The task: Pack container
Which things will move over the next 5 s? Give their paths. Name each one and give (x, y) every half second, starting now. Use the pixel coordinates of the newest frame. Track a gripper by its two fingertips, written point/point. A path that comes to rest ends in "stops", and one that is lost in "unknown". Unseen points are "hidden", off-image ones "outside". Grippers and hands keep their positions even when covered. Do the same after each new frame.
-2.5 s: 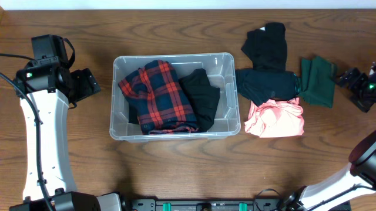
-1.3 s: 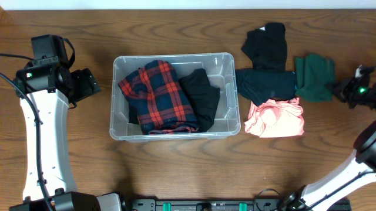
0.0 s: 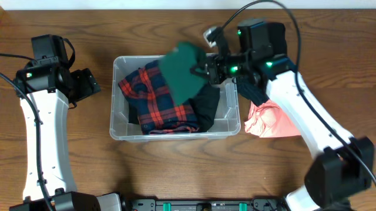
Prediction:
green folded garment: (183, 72) (205, 88) (206, 90) stops
black garment with white tag: (266, 47) (266, 47) (266, 47) (266, 47) (266, 47) (266, 47) (266, 47) (266, 47) (266, 45) (270, 32) (238, 54)
robot's right gripper: (193, 70)/(194, 70) (219, 88)/(220, 87) (206, 73)/(219, 66) (205, 71)/(205, 71) (199, 91)/(207, 90) (251, 47)/(278, 47) (288, 37)/(306, 47) (280, 45)/(292, 58) (272, 51)/(274, 54) (279, 34)/(279, 34) (225, 64)/(225, 65)

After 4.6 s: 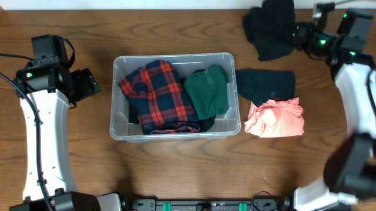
black garment with white tag: (270, 29) (230, 60) (194, 80) (183, 67) (200, 81) stops
robot's right gripper: (277, 26)/(277, 27) (215, 74)/(216, 74) (196, 74)/(196, 74) (193, 74)/(193, 74) (209, 83)/(220, 82) (205, 65)/(212, 63) (186, 85)/(188, 85) (203, 59)/(222, 57) (301, 58)/(321, 75) (285, 78)/(300, 91) (282, 83)/(283, 84)

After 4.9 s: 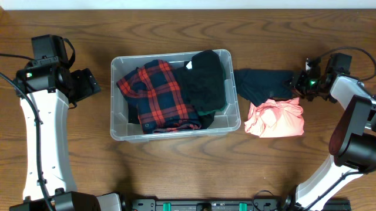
dark navy folded garment: (264, 86) (265, 53) (211, 70) (187, 105) (203, 108) (204, 108) (201, 111) (199, 112) stops
robot's right gripper: (282, 83)/(285, 85) (288, 45)/(289, 45) (220, 54)/(221, 54) (209, 95)/(209, 95) (224, 98)/(240, 98) (219, 77)/(219, 77) (200, 107)/(200, 107) (198, 96)/(198, 96) (183, 112)/(183, 112) (180, 119)/(183, 118) (232, 68)/(257, 67)

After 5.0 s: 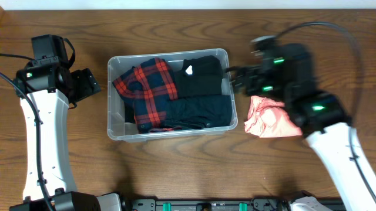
pink garment: (274, 118) (274, 118) (273, 118) (269, 117) (261, 87) (236, 69) (203, 74) (170, 78) (167, 78) stops
robot's right gripper: (232, 68)/(257, 67) (297, 90)/(317, 108) (289, 102)/(309, 118) (286, 112)/(286, 112) (295, 62)/(296, 63) (217, 61)/(217, 61) (191, 75)/(191, 75) (194, 70)/(204, 70) (175, 60)/(180, 58) (164, 72)/(169, 72) (139, 85)/(145, 78)

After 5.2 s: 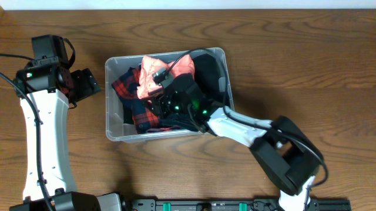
robot's left gripper: (57, 101)/(89, 87) (57, 101)/(89, 87) (57, 101)/(89, 87) (57, 101)/(89, 87) (57, 101)/(89, 87) (57, 101)/(89, 87) (57, 101)/(89, 87) (57, 101)/(89, 87) (57, 101)/(89, 87) (58, 103)/(90, 89) (75, 137)/(109, 125)
robot's right gripper: (143, 100)/(150, 95) (141, 96)/(154, 83) (197, 69)/(226, 46) (254, 84)/(295, 68) (277, 86)/(319, 76) (277, 116)/(313, 111) (271, 122)/(304, 119) (269, 118)/(301, 115) stops

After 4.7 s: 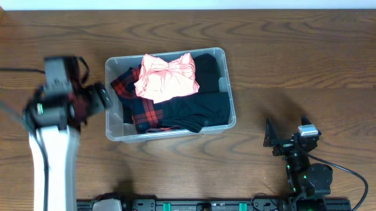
robot's left gripper: (68, 110)/(101, 98) (76, 127)/(108, 115) (83, 119)/(114, 111) (89, 121)/(119, 115) (94, 123)/(122, 117) (96, 124)/(124, 118) (97, 125)/(125, 118) (95, 123)/(124, 117) (93, 121)/(122, 115) stops

